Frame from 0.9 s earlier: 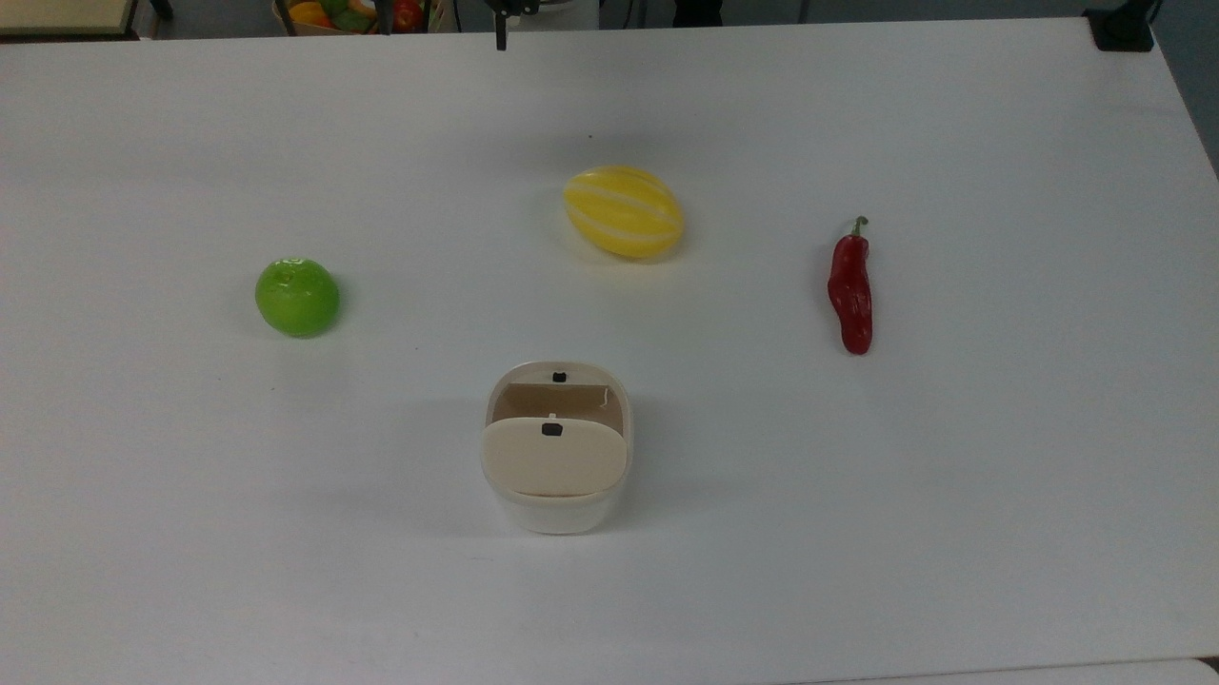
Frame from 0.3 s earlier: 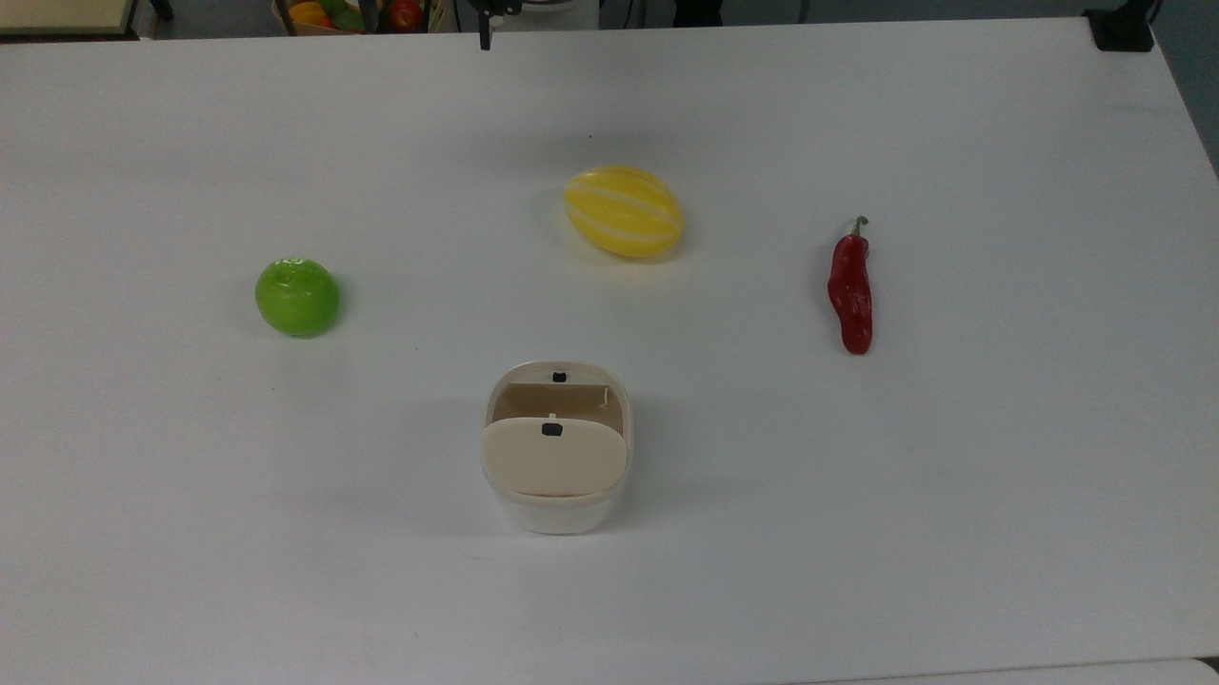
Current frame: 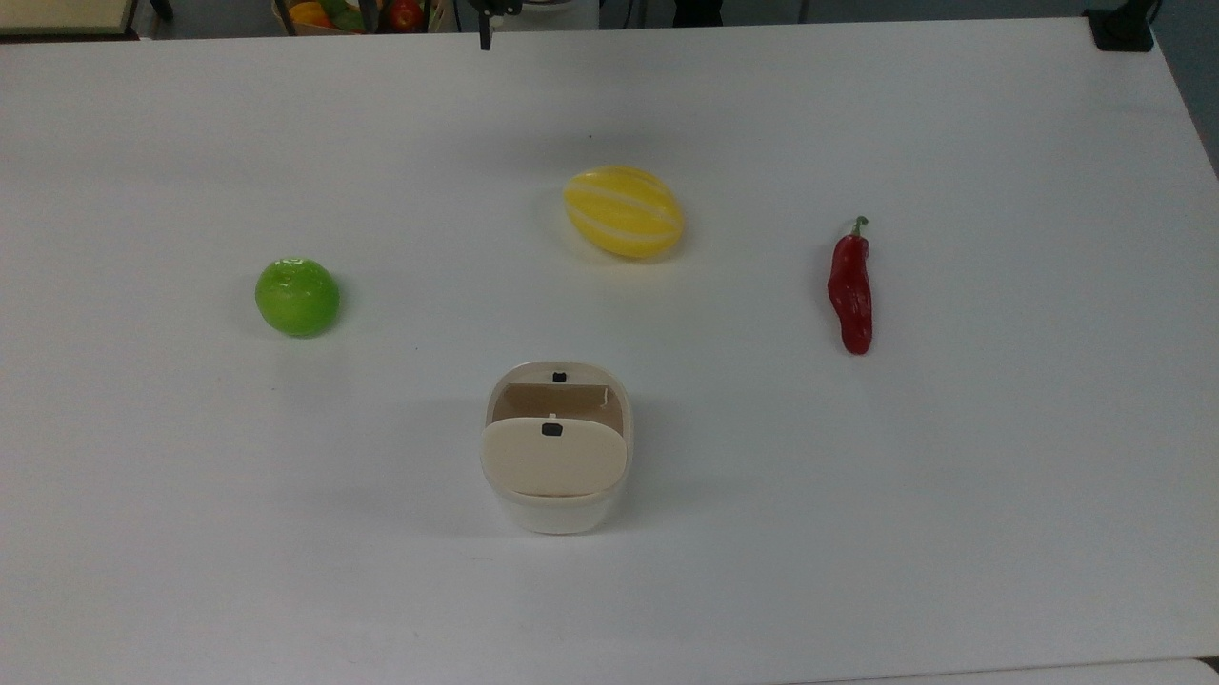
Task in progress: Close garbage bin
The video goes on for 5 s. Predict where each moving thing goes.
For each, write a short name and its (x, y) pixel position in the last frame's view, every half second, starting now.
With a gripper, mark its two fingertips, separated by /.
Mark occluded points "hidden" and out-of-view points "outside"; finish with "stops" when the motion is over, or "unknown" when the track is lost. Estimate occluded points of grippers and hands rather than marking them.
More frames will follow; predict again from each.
cream garbage bin lid: (554, 457) (554, 457) (554, 457) (554, 457) (554, 457) (554, 457) (554, 457) (554, 457) (554, 454) (554, 443) (554, 432)
gripper: (381, 30)/(485, 46) (409, 45)/(460, 52) (435, 56)/(436, 56) (435, 121)/(435, 121) (426, 199)/(427, 199) (433, 326)/(434, 326) (486, 418)/(487, 418) (534, 449)/(535, 449) (552, 452)/(553, 452) (558, 444)/(560, 444) (555, 414)/(556, 414)

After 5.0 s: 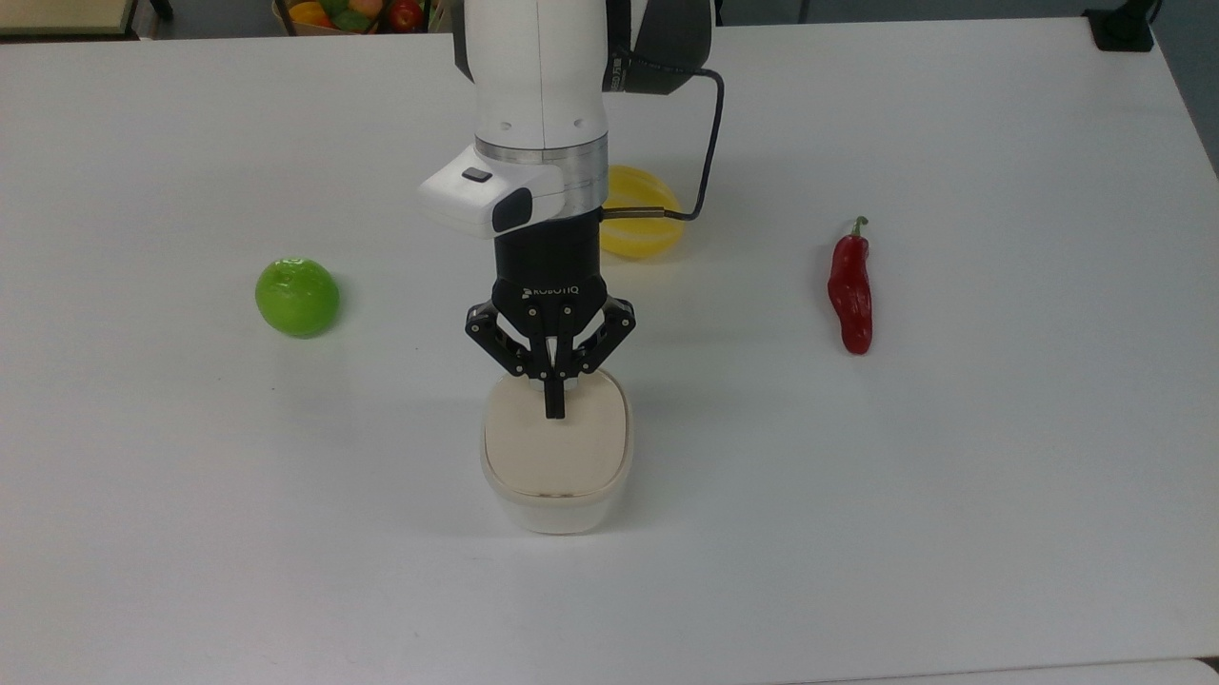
gripper: (555, 415)/(556, 415) (553, 395)/(554, 395) (553, 385)/(553, 385) (560, 388)/(561, 388) (560, 389)/(561, 389) (560, 389)/(561, 389) (560, 389)/(561, 389) (564, 388)/(564, 388) (555, 318)/(556, 318) (520, 170)/(523, 170) (462, 85)/(495, 88)

